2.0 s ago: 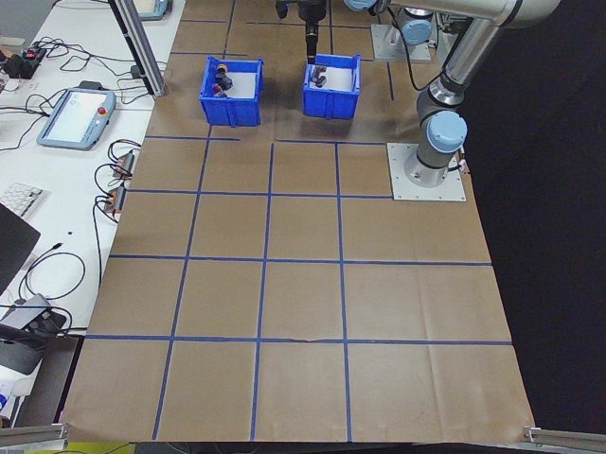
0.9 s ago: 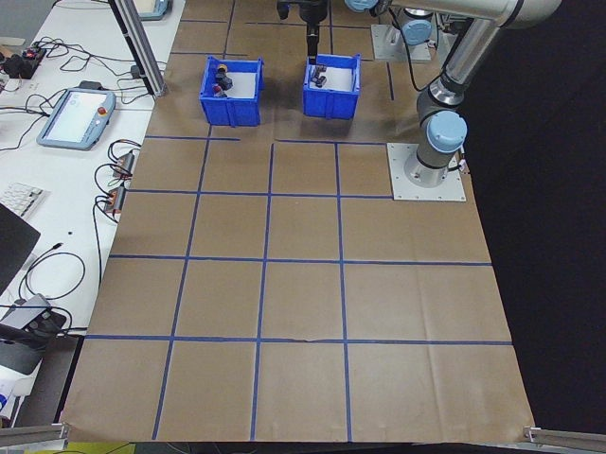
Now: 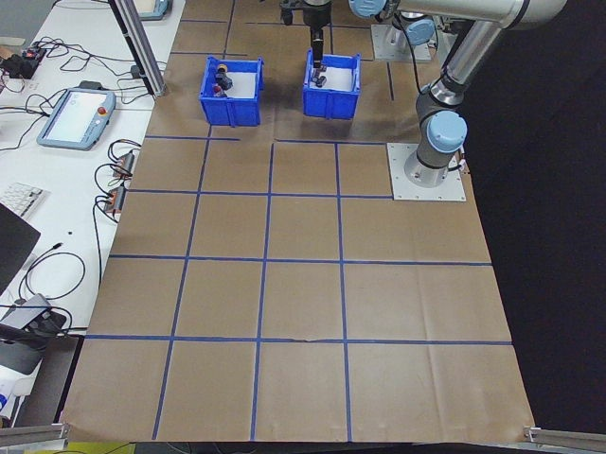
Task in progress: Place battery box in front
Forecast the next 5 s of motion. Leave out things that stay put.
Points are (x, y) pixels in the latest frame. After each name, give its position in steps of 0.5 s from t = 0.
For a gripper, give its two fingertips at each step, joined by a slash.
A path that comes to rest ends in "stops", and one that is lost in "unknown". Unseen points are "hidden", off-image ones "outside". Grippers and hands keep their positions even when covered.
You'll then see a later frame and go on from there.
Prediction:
blue bin with batteries: (331, 86) (331, 86) (331, 86) (331, 86) (331, 86) (331, 86) (331, 86) (331, 86) (319, 85) (303, 84) (288, 82)
blue bin with push buttons: (232, 91) (232, 91) (232, 91) (232, 91) (232, 91) (232, 91) (231, 91) (227, 89) (227, 66) (227, 36) (228, 6)
left gripper: outside (223, 26)/(247, 33) (228, 40)/(254, 46) (238, 66)/(266, 68) (242, 75)/(266, 77) (245, 82)/(263, 84) (248, 86)/(261, 88) (251, 83)/(257, 84) outside outside outside
right gripper: (315, 54)/(317, 69) (329, 64)/(347, 77) (339, 71)/(362, 81) (345, 76)/(365, 81) (347, 79)/(364, 83) (347, 82)/(362, 85) (348, 84)/(360, 86) (352, 86)/(358, 87) (341, 84)/(346, 85) (326, 81)/(330, 82) (310, 78)/(315, 80)

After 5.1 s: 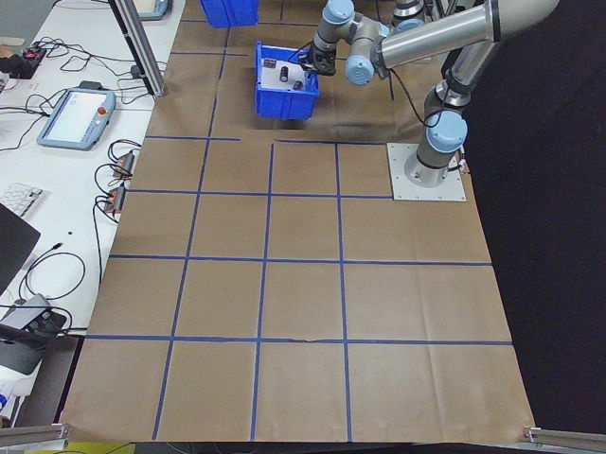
blue bin with batteries: (286, 82) (269, 84) (253, 85) (238, 86) stops
blue bin with push buttons: (228, 3) (252, 3) (275, 2) (297, 2) (311, 5) (314, 14) (317, 25) (318, 45) (319, 65) (320, 70) (321, 74)
left gripper: outside outside outside outside outside outside (336, 13)/(340, 13) (338, 35)/(343, 35) (340, 56)/(345, 56) (337, 62)/(348, 62) (335, 65)/(350, 65)
right gripper: (309, 78)/(313, 79) (292, 78)/(296, 80) (275, 79)/(279, 80) (259, 78)/(265, 79) (256, 65)/(270, 72) (267, 59)/(275, 70) (279, 54)/(283, 69) (297, 52)/(298, 67) (314, 50)/(314, 64) stops

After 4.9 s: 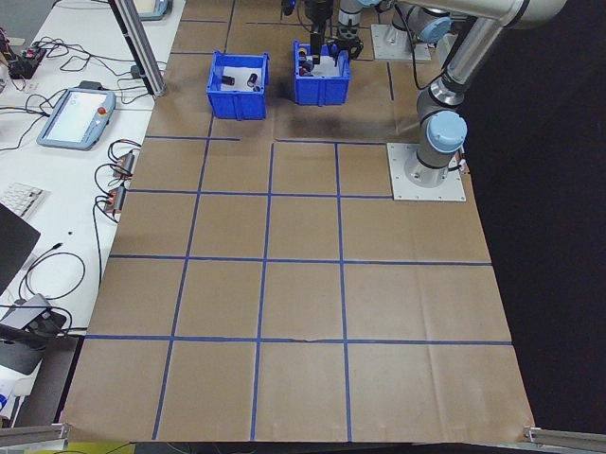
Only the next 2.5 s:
right gripper: (316, 50)/(316, 64) (315, 54)/(315, 69) (313, 59)/(314, 73) stops

